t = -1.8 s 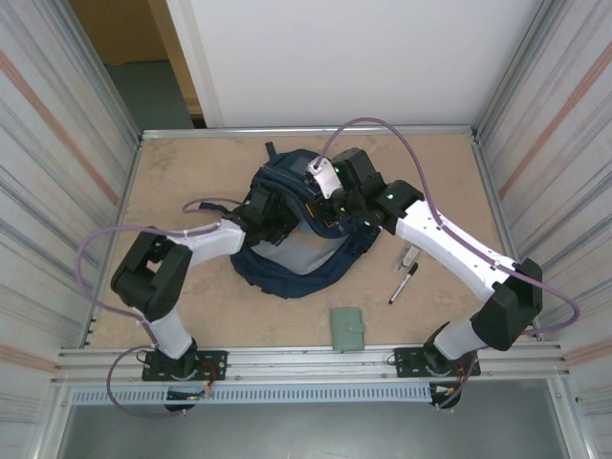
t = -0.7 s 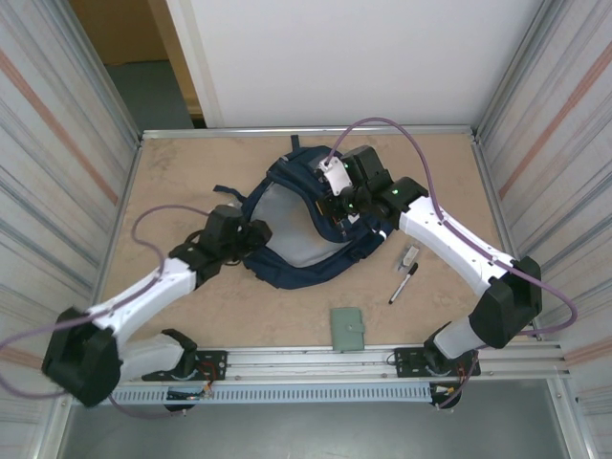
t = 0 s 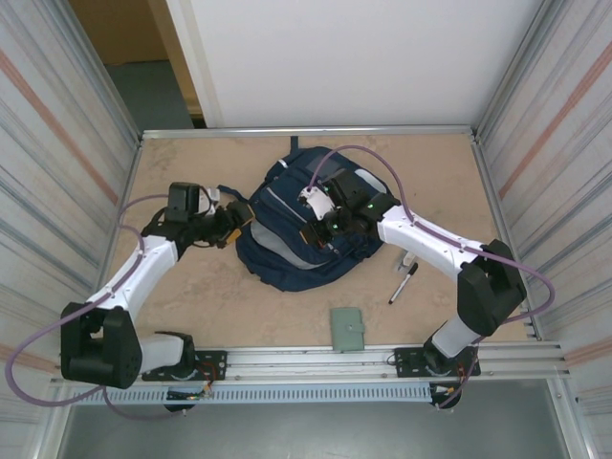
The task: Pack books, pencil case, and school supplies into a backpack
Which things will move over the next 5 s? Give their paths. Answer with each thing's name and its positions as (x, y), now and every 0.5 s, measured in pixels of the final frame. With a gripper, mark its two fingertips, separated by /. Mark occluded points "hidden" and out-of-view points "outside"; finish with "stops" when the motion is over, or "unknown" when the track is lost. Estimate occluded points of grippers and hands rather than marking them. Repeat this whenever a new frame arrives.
navy backpack: (312, 219) (312, 219) (311, 216) (301, 218) (285, 214) stops
green wallet: (347, 329) (347, 329) (347, 329) (347, 329) (347, 329) (347, 329) (347, 329) (347, 329) (344, 328) (340, 326) (343, 312)
robot's left gripper: (237, 229)/(251, 214) (256, 216)/(271, 203) (261, 205)/(262, 205) (252, 213)/(253, 213) (246, 234)/(250, 229) (244, 266)/(261, 255) (276, 305)/(295, 306) (322, 322)/(339, 324) (327, 320)/(337, 321) (325, 318)/(335, 318) (321, 312)/(331, 311)
robot's right gripper: (303, 231)/(304, 230) (303, 232)/(303, 231) (356, 214)/(371, 216) (350, 215)/(360, 220) (329, 171)/(344, 178) (350, 267)/(367, 271) (355, 319)/(370, 324) (350, 329)/(364, 334) (345, 325)/(356, 329) (340, 320)/(349, 324) (332, 318)/(337, 319)

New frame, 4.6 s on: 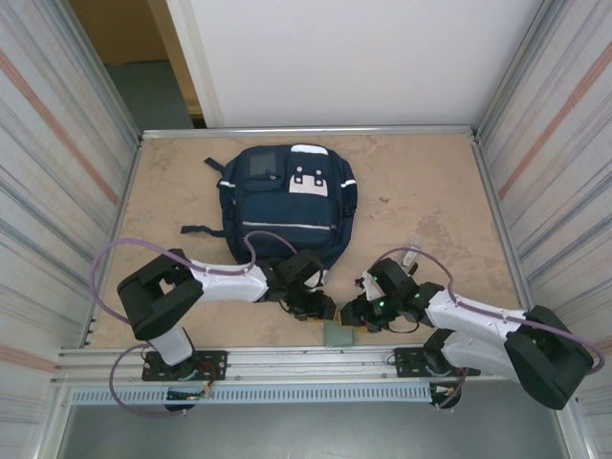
navy backpack: (288, 212) (289, 212) (290, 212) (291, 212) (308, 210) (324, 208) (317, 206) (303, 204) (298, 203) stops
green wallet: (338, 325) (344, 309) (349, 292) (355, 275) (352, 266) (350, 259) (343, 232) (336, 205) (331, 198) (326, 197) (315, 202)
robot's left gripper: (324, 317)/(334, 317) (318, 307)/(329, 307) (272, 226)/(289, 226) (242, 239)/(262, 229) (275, 217)/(275, 216) (307, 202)/(307, 201) (300, 204)/(300, 204) (286, 203)/(304, 200) (299, 185)/(324, 211) (312, 193)/(315, 195) (302, 172)/(305, 174)
robot's right gripper: (338, 321)/(347, 324) (330, 314)/(335, 315) (350, 278)/(355, 280) (353, 275)/(358, 277) (349, 274)/(353, 275) (351, 252)/(354, 256) (345, 235)/(347, 240) (339, 183)/(340, 188) (332, 188)/(334, 192) (331, 186)/(333, 190) (324, 196)/(326, 200)

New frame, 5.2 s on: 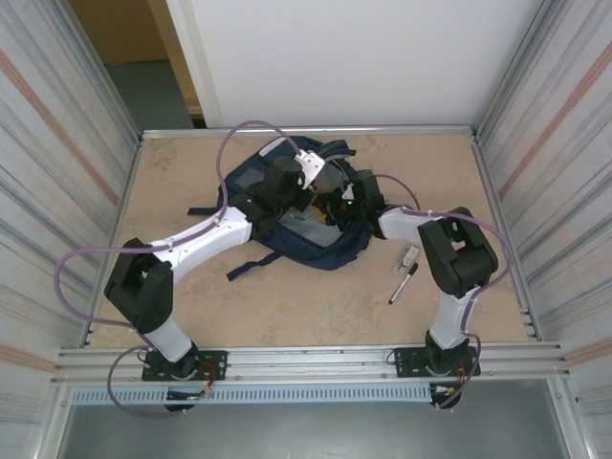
robot's left gripper: (304, 172)/(306, 174) (308, 173)/(311, 175) (296, 165)/(299, 167) (286, 163)/(289, 165) (287, 166)/(290, 167) (287, 166)/(291, 167) (288, 184)/(306, 193) (239, 204)/(261, 200) (244, 213)/(259, 204) (251, 218)/(256, 215) (274, 262)/(280, 259)
robot's right gripper: (311, 202)/(314, 207) (296, 188)/(298, 192) (290, 180)/(295, 190) (300, 194)/(308, 206) (289, 192)/(290, 193) (296, 187)/(305, 196) (338, 198)/(351, 205) (353, 211)/(370, 213) (323, 235)/(341, 230) (327, 238)/(344, 235) (330, 200)/(345, 200)

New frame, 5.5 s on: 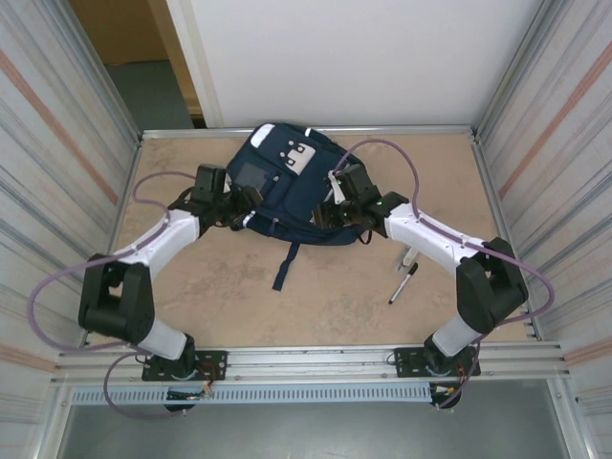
navy backpack: (296, 186) (296, 186) (305, 194) (309, 199) (310, 203) stops
robot's left gripper: (243, 208)/(256, 198) (254, 208)/(264, 197) (267, 204)/(268, 203) (271, 211)/(271, 210) stops
robot's right gripper: (320, 211)/(337, 207) (312, 220)/(330, 215) (286, 239)/(302, 239) (291, 232)/(303, 234) (288, 225)/(300, 230) (288, 228)/(299, 232) (297, 235)/(302, 236) (292, 240)/(301, 243) (286, 240)/(300, 243) (293, 243)/(299, 243) (297, 242)/(300, 242)

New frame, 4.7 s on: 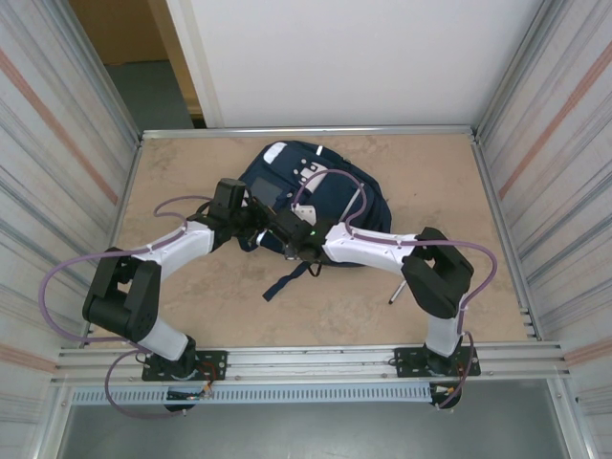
navy backpack: (311, 207) (310, 207) (310, 205) (306, 199) stops
robot's left gripper: (272, 215)/(272, 215) (268, 215)/(269, 214) (262, 211)/(262, 210) (249, 184)/(254, 176) (269, 211)/(280, 201) (274, 234)/(288, 224) (281, 226)/(283, 225) (283, 212)/(285, 211) (284, 207)/(285, 206) (285, 210)/(287, 209) (287, 212)/(289, 210)
robot's right gripper: (297, 241)/(301, 241) (299, 247)/(302, 247) (328, 260)/(330, 259) (340, 263)/(340, 263) (331, 246)/(338, 245) (326, 246)/(333, 244) (322, 253)/(332, 250) (307, 252)/(320, 248) (297, 245)/(312, 242) (296, 223)/(312, 223) (300, 228)/(315, 234)

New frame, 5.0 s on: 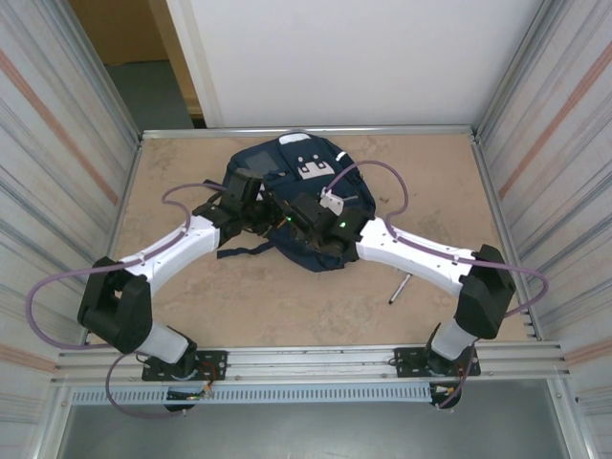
navy backpack: (301, 199) (302, 201) (303, 202) (304, 204) (306, 204) (308, 203) (311, 202) (313, 203) (313, 207) (312, 210) (309, 204)
robot's left gripper: (287, 212)/(289, 211) (289, 213)/(291, 211) (289, 213)/(291, 211) (287, 216)/(289, 215) (285, 216)/(286, 215) (278, 212)/(279, 210) (253, 219)/(263, 208) (275, 235)/(288, 225) (280, 243)/(292, 232) (282, 242)/(287, 235) (259, 224)/(259, 224)
robot's right gripper: (300, 228)/(315, 234) (296, 232)/(310, 240) (306, 238)/(310, 241) (317, 244)/(320, 246) (339, 236)/(342, 237) (337, 230)/(340, 231) (320, 238)/(322, 238) (309, 245)/(312, 243) (310, 245)/(312, 243) (302, 248)/(304, 245) (300, 254)/(300, 254)

